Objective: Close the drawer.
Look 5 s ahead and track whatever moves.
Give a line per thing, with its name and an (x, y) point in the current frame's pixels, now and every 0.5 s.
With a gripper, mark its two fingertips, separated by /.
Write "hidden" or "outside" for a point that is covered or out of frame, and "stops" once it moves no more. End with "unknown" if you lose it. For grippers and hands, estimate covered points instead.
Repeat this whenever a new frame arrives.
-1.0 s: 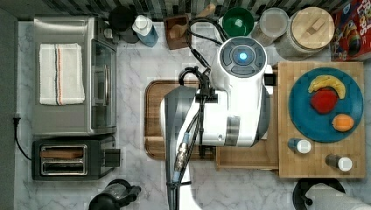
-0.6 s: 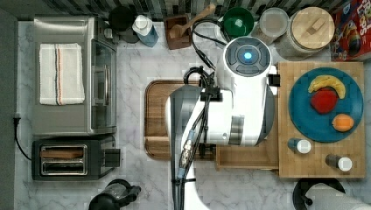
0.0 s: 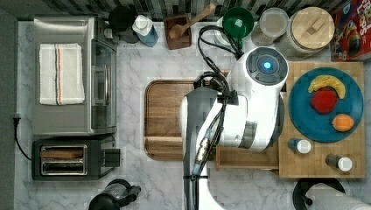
wooden drawer with black handle: (247, 119) (247, 119) (247, 119) (247, 119) (247, 119) (247, 119) (255, 119) (268, 119) (284, 119) (298, 118) (304, 118)
gripper: (236, 108)/(221, 93) (226, 116)/(204, 99) (194, 116)/(169, 105) (174, 113)/(160, 111) (181, 121)/(177, 121) (193, 124)/(189, 124) (209, 121)/(205, 122) (225, 105)/(220, 106) (241, 104)/(237, 105) (258, 108)/(253, 109) (261, 103)/(257, 104)

